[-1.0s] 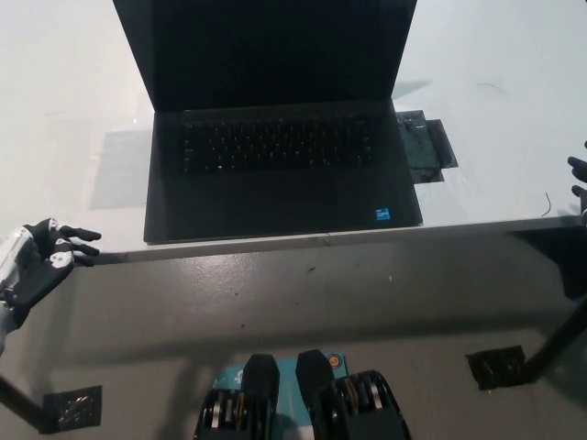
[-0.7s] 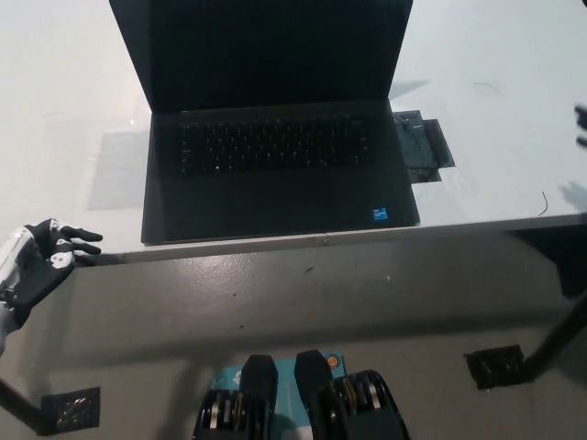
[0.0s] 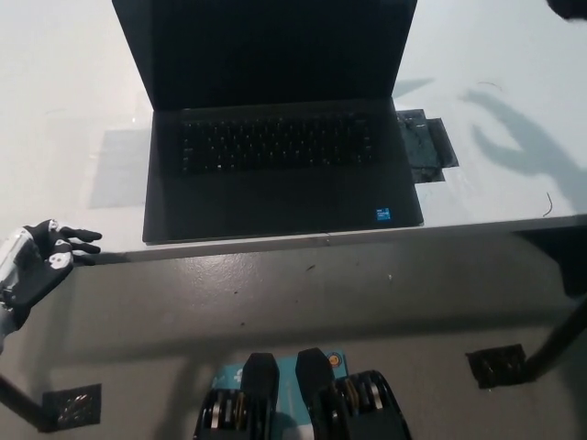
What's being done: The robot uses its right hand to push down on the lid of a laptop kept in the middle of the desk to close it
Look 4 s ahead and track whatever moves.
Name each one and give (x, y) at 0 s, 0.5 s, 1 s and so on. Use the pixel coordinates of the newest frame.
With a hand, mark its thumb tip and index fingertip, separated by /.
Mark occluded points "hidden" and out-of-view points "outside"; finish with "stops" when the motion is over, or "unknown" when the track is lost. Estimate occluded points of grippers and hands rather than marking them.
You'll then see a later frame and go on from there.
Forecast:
gray laptop: (277, 108) (277, 108) (277, 108) (277, 108) (281, 120) (280, 163) (277, 168) (277, 169) (282, 169)
left robot hand: (94, 263)/(102, 236) (96, 263)/(103, 235) (100, 262)/(107, 234) (102, 262)/(109, 234) (96, 247)/(104, 219) (93, 245)/(101, 220) (90, 238)/(98, 213) stops
right robot hand: outside outside outside outside (342, 15)/(347, 0) (359, 97)/(349, 34) (375, 200)/(369, 158) (372, 223)/(369, 183) (423, 205)/(413, 149)

